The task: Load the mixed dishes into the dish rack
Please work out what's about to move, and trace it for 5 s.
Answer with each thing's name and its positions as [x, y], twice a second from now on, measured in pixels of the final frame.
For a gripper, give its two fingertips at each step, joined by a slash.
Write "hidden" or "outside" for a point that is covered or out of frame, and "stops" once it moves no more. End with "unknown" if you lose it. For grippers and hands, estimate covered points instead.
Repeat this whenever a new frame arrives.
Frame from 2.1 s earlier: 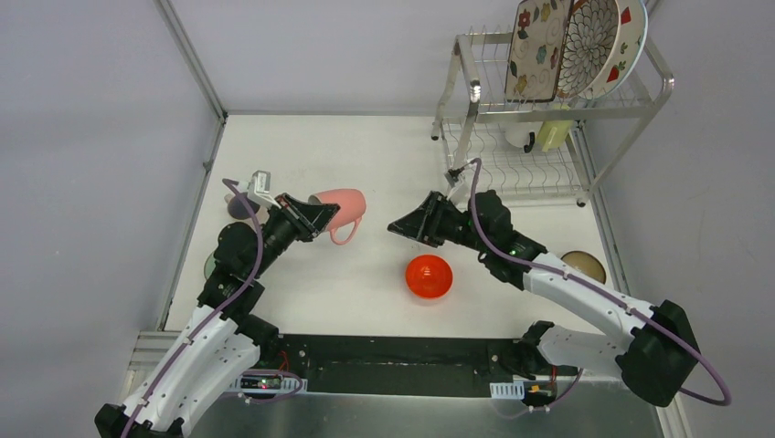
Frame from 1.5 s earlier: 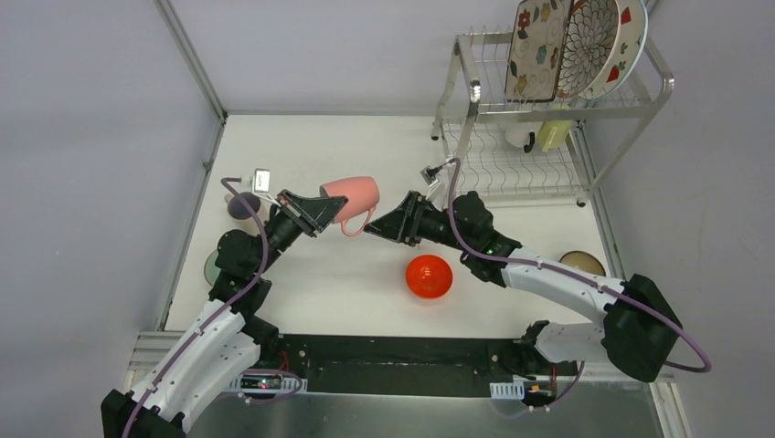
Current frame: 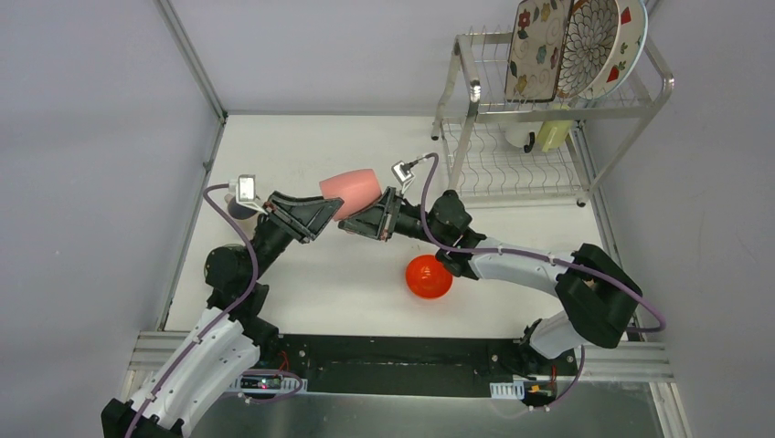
salmon pink mug: [351, 194] [371, 197] [413, 203] [457, 206] [478, 199] [491, 190] [506, 182] [513, 169] [516, 162] [517, 157] [518, 152]
robot's left gripper: [337, 193]/[339, 197] [335, 199]/[350, 211] [336, 211]/[358, 223] [317, 212]/[347, 228] [311, 215]/[342, 231] stops
robot's right gripper: [339, 222]/[340, 222] [355, 222]/[356, 222] [396, 228]/[398, 228] [455, 236]/[458, 236] [473, 221]/[477, 221] [490, 213]/[494, 213] [501, 203]/[504, 204] [506, 194]/[510, 195] [507, 183]/[511, 183] stops

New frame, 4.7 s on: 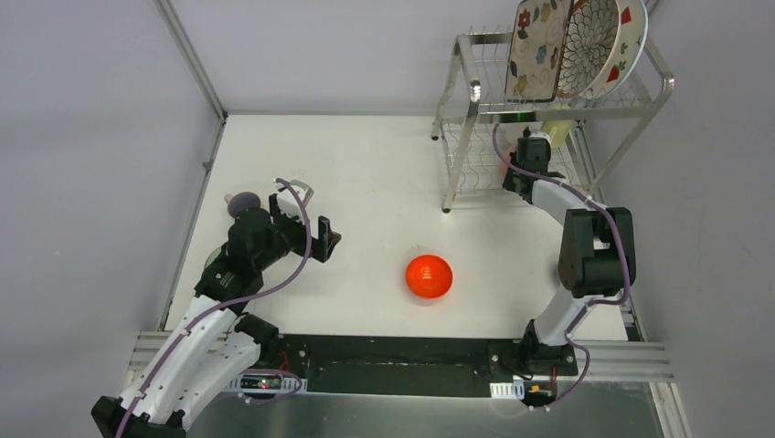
salmon pink mug: [518, 155] [517, 150] [517, 150] [515, 149] [512, 144] [507, 138] [502, 136] stops
robot's right gripper: [511, 182]/[514, 182] [509, 175]/[519, 178] [510, 177]/[520, 180] [512, 178]/[516, 179] [508, 170]/[511, 171] [505, 163]/[509, 163] [501, 160]/[512, 161] [499, 171]/[513, 172] [497, 177]/[505, 181] [507, 165]/[508, 166] [506, 159]/[506, 159]

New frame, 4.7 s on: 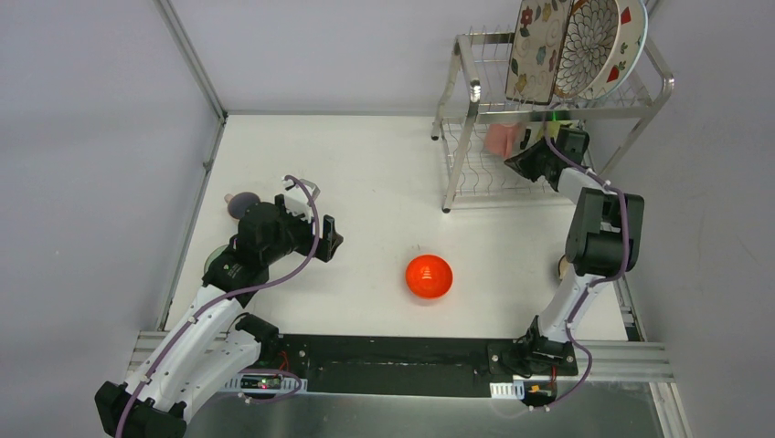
robot's left gripper: [311, 220]/[342, 236] [311, 220]/[342, 236] [311, 221]/[342, 237] [312, 221]/[342, 237] [312, 221]/[342, 237] [311, 221]/[342, 237] [309, 220]/[340, 235] [288, 221]/[324, 229] [253, 203]/[291, 208] [245, 201]/[280, 206] [253, 203]/[283, 207]
robot's right gripper: [507, 161]/[507, 161] [507, 154]/[507, 154] [504, 144]/[504, 144] [499, 147]/[499, 147] [509, 148]/[509, 148] [509, 177]/[513, 183] [492, 218]/[503, 228] [481, 231]/[509, 244] [489, 228]/[521, 239] stops

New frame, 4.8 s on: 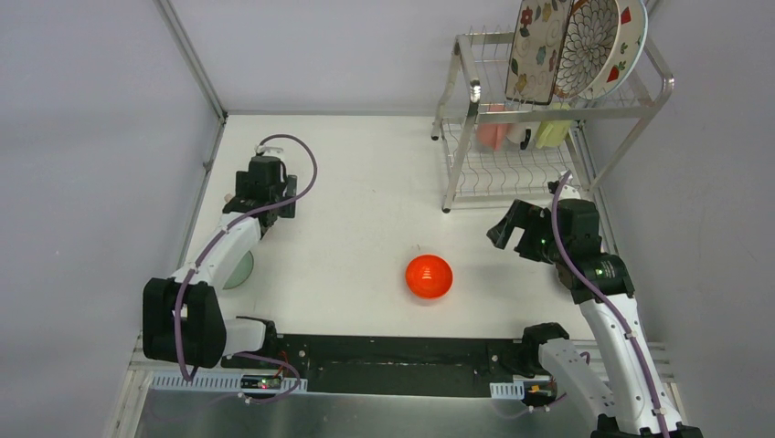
pale iridescent mug: [243, 209] [255, 215] [267, 221] [281, 225] [308, 219] [340, 212] [358, 197] [369, 182] [384, 175] [381, 170] [378, 158]
robot's left gripper: [248, 201]/[280, 205] [260, 207]/[281, 210] [274, 210]/[276, 210] [288, 211]/[290, 212] [313, 204]/[314, 204] [341, 197]/[342, 196] [349, 175]/[349, 174] [354, 158]/[353, 157] [368, 151]/[367, 149] [365, 148]/[364, 146] [359, 137]/[358, 135]
robot's right gripper: [490, 233]/[523, 242] [489, 233]/[521, 242] [488, 234]/[520, 243] [500, 233]/[534, 244] [493, 233]/[526, 245] [471, 228]/[497, 232] [437, 222]/[455, 206] [408, 216]/[422, 194] [385, 197]/[391, 179] [383, 190]/[388, 175] [379, 176]/[383, 161]

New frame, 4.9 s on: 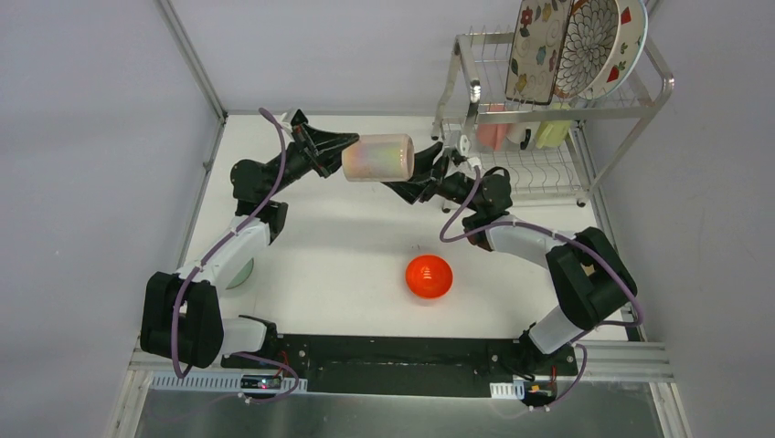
pale iridescent mug: [378, 159] [379, 155] [375, 168] [393, 179] [420, 192] [446, 205] [471, 196] [496, 186] [498, 176] [498, 166] [498, 156]
robot's left gripper: [360, 137]/[359, 136] [362, 141]/[360, 139] [362, 159]/[357, 151] [365, 194]/[349, 165] [351, 215]/[352, 190] [307, 202]/[335, 192] [310, 225]/[339, 216] [317, 224]/[344, 217] [312, 220]/[340, 217] stops
robot's right gripper: [379, 177]/[384, 163] [374, 176]/[375, 169] [373, 190]/[373, 185] [382, 197]/[384, 192] [409, 210]/[412, 206] [439, 229]/[443, 228] [483, 232]/[490, 232] [494, 207]/[501, 207] [494, 200]/[500, 200] [491, 190]/[497, 191] [495, 182]/[501, 182]

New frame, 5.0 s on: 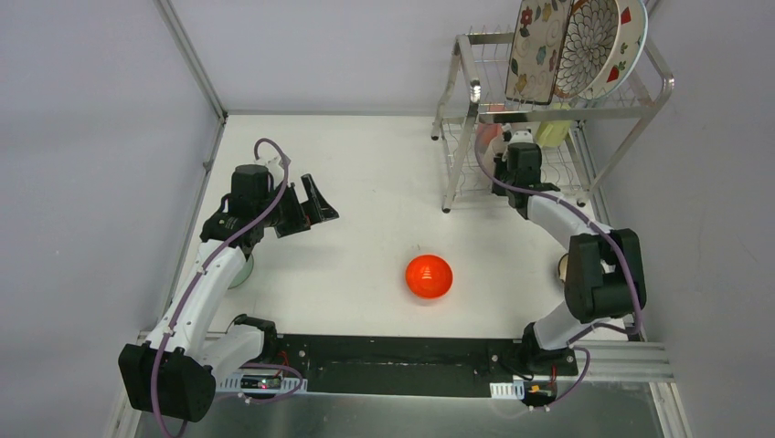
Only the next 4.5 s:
pale iridescent mug: [498, 155] [489, 144] stops
robot's right gripper: [496, 181]/[501, 181] [487, 165]/[492, 165] [482, 159]/[490, 159] [481, 168]/[498, 169] [486, 175]/[505, 184] [489, 157]/[501, 170] [485, 155]/[496, 163] [478, 153]/[484, 154] [474, 152]/[478, 152] [469, 152]/[472, 152]

